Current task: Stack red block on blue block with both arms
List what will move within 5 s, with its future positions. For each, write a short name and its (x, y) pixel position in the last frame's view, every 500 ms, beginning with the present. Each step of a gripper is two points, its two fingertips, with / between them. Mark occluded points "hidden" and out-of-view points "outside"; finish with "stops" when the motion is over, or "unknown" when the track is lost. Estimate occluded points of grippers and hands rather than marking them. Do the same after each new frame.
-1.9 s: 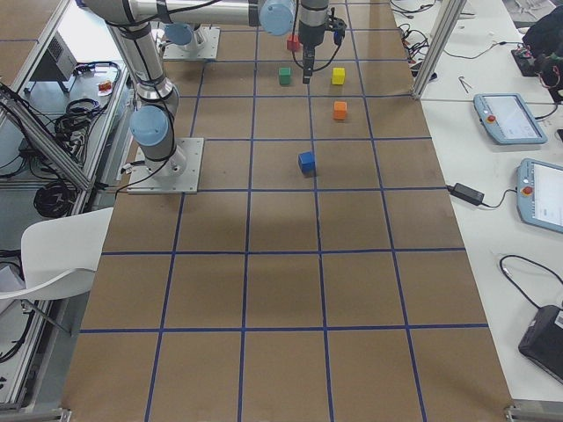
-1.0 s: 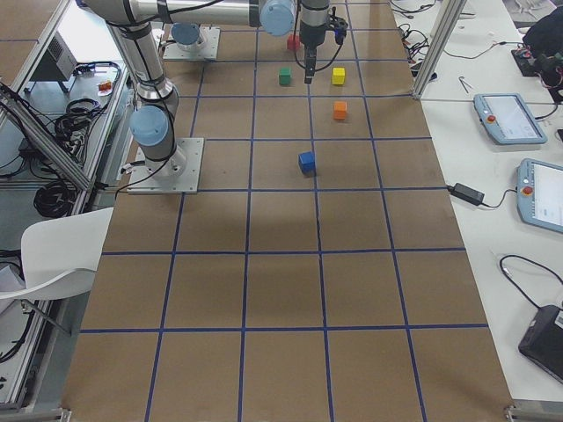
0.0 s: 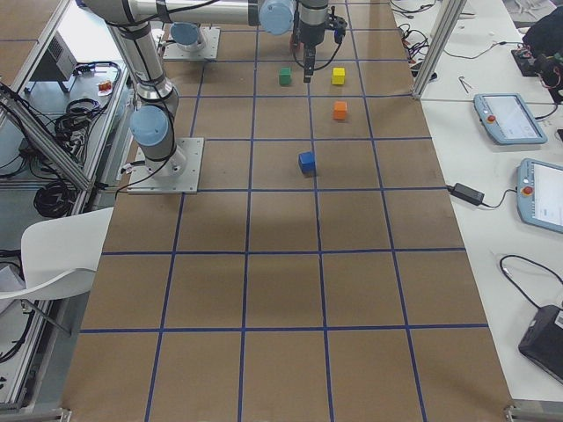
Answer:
red block: (293, 43) hidden hidden hidden (308, 92) stops
robot's left gripper: (295, 41)/(294, 47) (306, 48)/(306, 55) (307, 70)/(308, 78) (306, 85)/(307, 93) (313, 62)/(316, 74) (318, 5)/(319, 16) outside outside stops
robot's right gripper: (307, 65)/(307, 82) (307, 65)/(307, 82) (307, 65)/(307, 82) (306, 66)/(306, 83) (306, 67)/(306, 84) (308, 72)/(308, 89) (317, 72)/(319, 89) (318, 70)/(322, 85) (313, 72)/(318, 87) (310, 79)/(316, 93) (311, 82)/(317, 96)

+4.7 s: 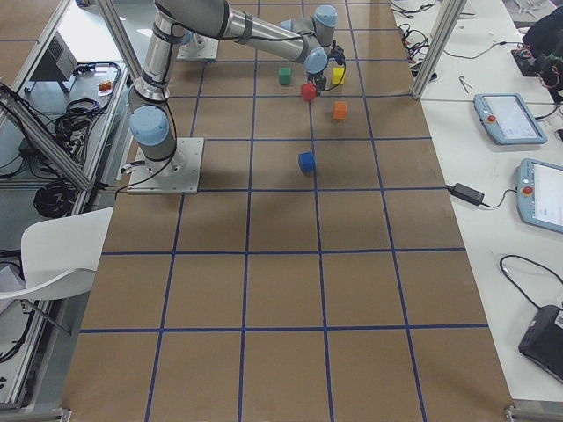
red block: (308, 92) (308, 92) (308, 92) (308, 92) (309, 92) (314, 87) (314, 101) (312, 120) (311, 139) (310, 146) (310, 148)
robot's right gripper: (311, 81)/(317, 95) (310, 81)/(316, 96) (305, 81)/(311, 95) (301, 85)/(307, 100) (303, 87)/(306, 95) (307, 80)/(309, 90) (307, 103)/(308, 114) (299, 130)/(302, 141) (302, 141)/(306, 151) (302, 144)/(307, 155) (304, 147)/(308, 158)

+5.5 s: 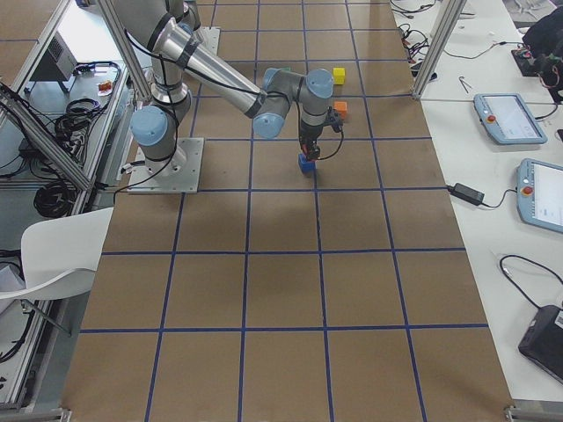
robot's right gripper: (304, 149)/(308, 160) (303, 151)/(308, 161) (303, 150)/(307, 162) (302, 145)/(309, 164) (306, 135)/(312, 154) (310, 103)/(314, 123) (310, 78)/(313, 96) (306, 70)/(307, 88) (298, 71)/(297, 88) stops

